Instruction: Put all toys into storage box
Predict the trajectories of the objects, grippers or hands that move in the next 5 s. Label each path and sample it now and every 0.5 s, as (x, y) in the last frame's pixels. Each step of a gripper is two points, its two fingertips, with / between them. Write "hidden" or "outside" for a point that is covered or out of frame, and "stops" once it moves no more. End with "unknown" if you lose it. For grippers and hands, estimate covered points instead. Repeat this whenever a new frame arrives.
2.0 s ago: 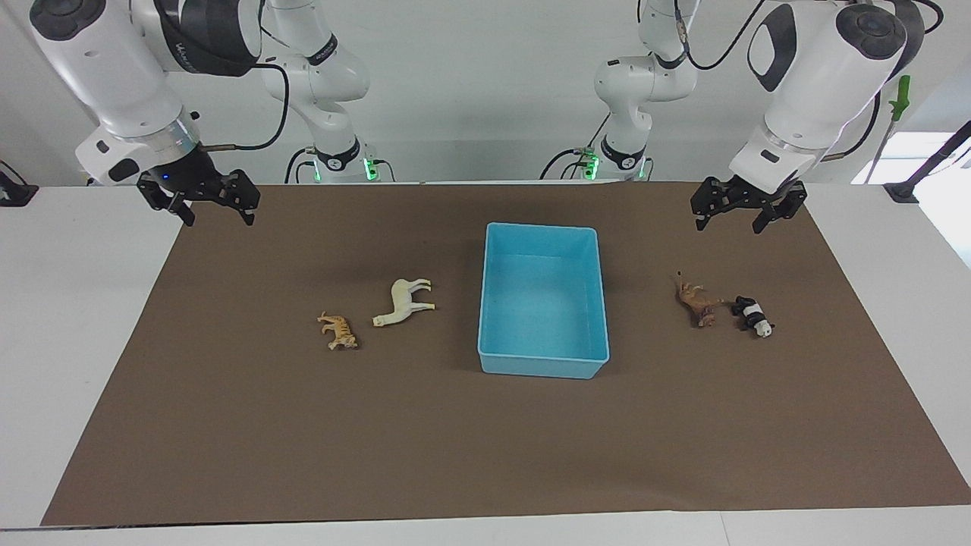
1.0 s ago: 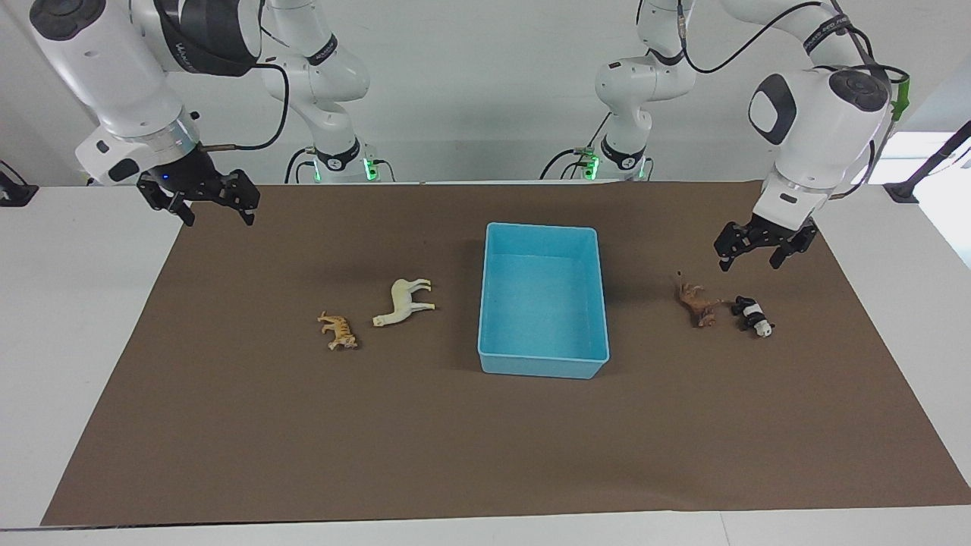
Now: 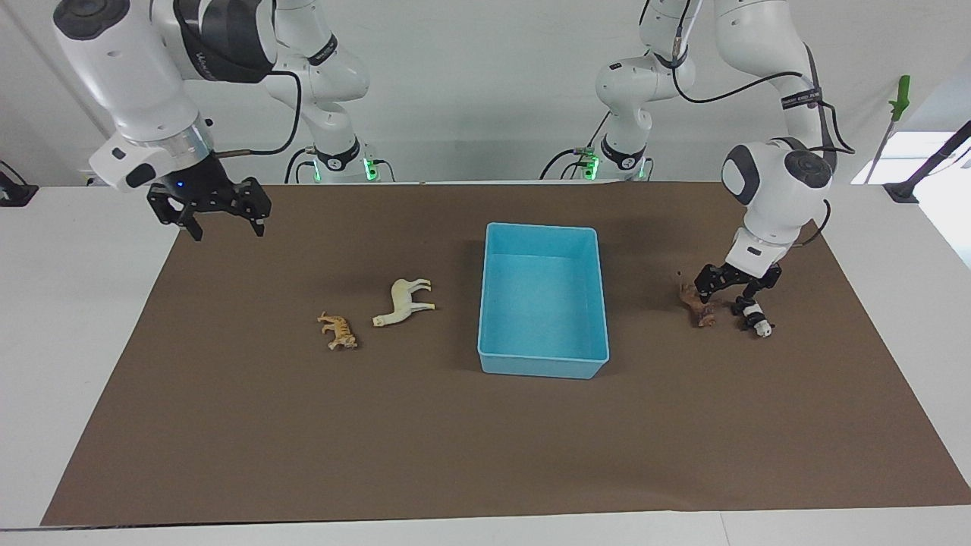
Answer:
orange toy tiger: (338, 331) (338, 331) (338, 331) (338, 331) (338, 331) (338, 331) (338, 332) (337, 331) (334, 323) (377, 311) (415, 302)
brown toy lion: (696, 303) (696, 303) (698, 305) (699, 305) (704, 306) (707, 306) (709, 312) (699, 313) (643, 296) (565, 278) (562, 291)
robot's left gripper: (707, 301)/(747, 297) (696, 303)/(734, 299) (687, 307)/(724, 301) (687, 306)/(723, 299) (681, 305)/(717, 299) (691, 307)/(713, 303) (704, 311)/(706, 310) (699, 319)/(700, 319) (619, 291)/(620, 291) (559, 273)/(567, 270) (552, 269)/(588, 254)
robot's right gripper: (199, 236)/(257, 232) (276, 303)/(326, 284) (321, 330)/(360, 305) (320, 329)/(357, 305) (316, 332)/(353, 309) (316, 335)/(352, 314) (320, 335)/(346, 320) (322, 334)/(343, 323) (313, 320)/(339, 310) (362, 305)/(388, 301) (381, 302)/(407, 299)

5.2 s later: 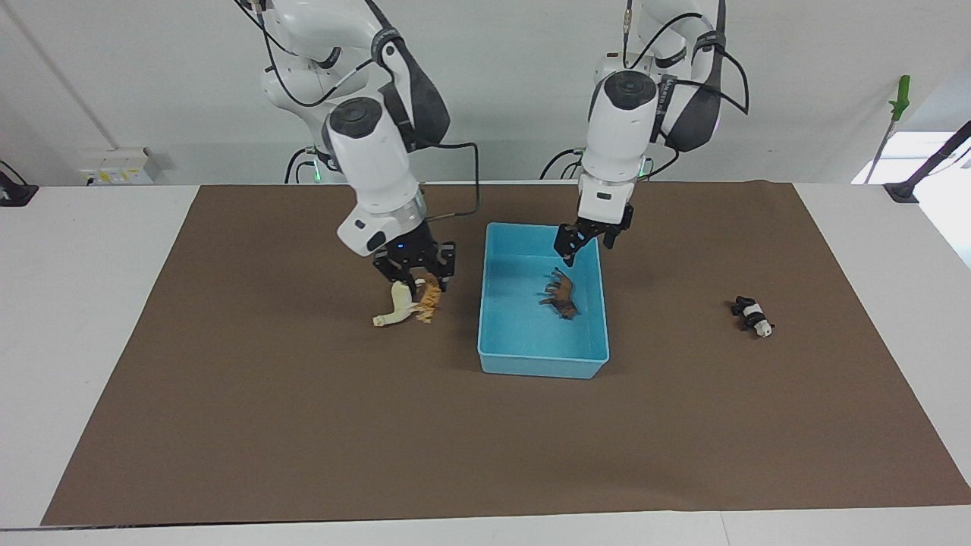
orange toy tiger: (428, 299) (514, 271) (541, 298) stops
black and white toy panda: (753, 315) (753, 315) (753, 315) (753, 315) (753, 315) (754, 315) (757, 316) (763, 317) (750, 308) (619, 280) (581, 284)
robot's left gripper: (570, 266)/(606, 249) (701, 280)/(742, 268) (745, 310)/(788, 304) (770, 318)/(813, 314) (751, 329)/(792, 326) (746, 333)/(786, 330) (747, 334)/(775, 332) (753, 335)/(779, 333) (714, 315)/(740, 306) (598, 297)/(621, 288) (563, 296)/(595, 284)
robot's right gripper: (417, 292)/(443, 290) (516, 262)/(543, 256) (465, 268)/(511, 261) (379, 298)/(428, 293) (350, 308)/(398, 299) (364, 302)/(407, 291) (377, 306)/(418, 295) (385, 309)/(425, 300) (384, 309)/(423, 300) (395, 306)/(413, 302) (395, 288)/(414, 284)

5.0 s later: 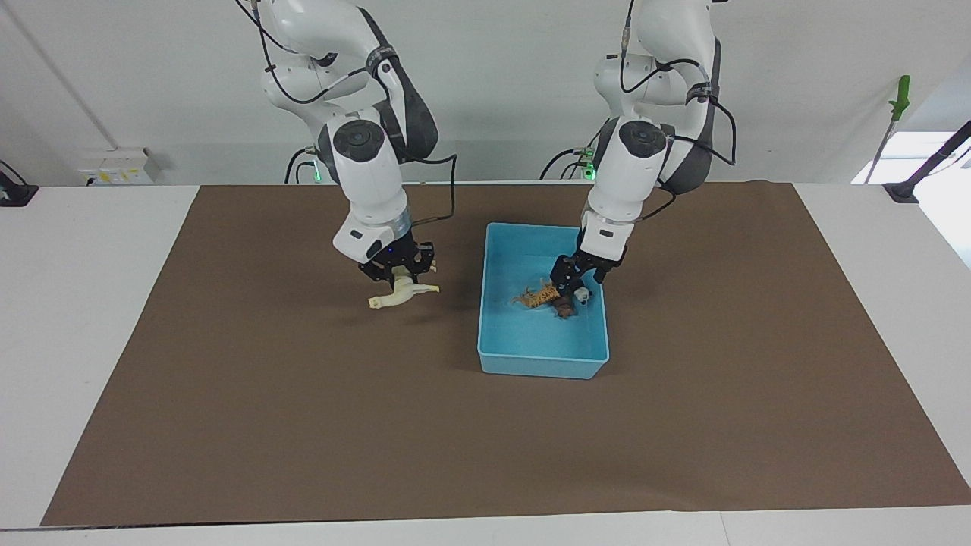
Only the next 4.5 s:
cream toy llama: (404, 287) (467, 258) (503, 261) (515, 271) stops
robot's left gripper: (563, 295)/(597, 282) (611, 279)/(647, 265) (658, 229)/(703, 222) (684, 217)/(731, 214) (695, 215)/(744, 211) (688, 210)/(737, 208) (688, 209)/(738, 207) (688, 208)/(738, 206) (693, 203)/(745, 201) (695, 203)/(746, 202)
robot's right gripper: (396, 286)/(415, 283) (478, 252)/(497, 249) (516, 243)/(541, 239) (461, 257)/(506, 254) (332, 259)/(384, 254) (246, 207)/(299, 206) (218, 202)/(272, 203) (201, 205)/(254, 208) stops

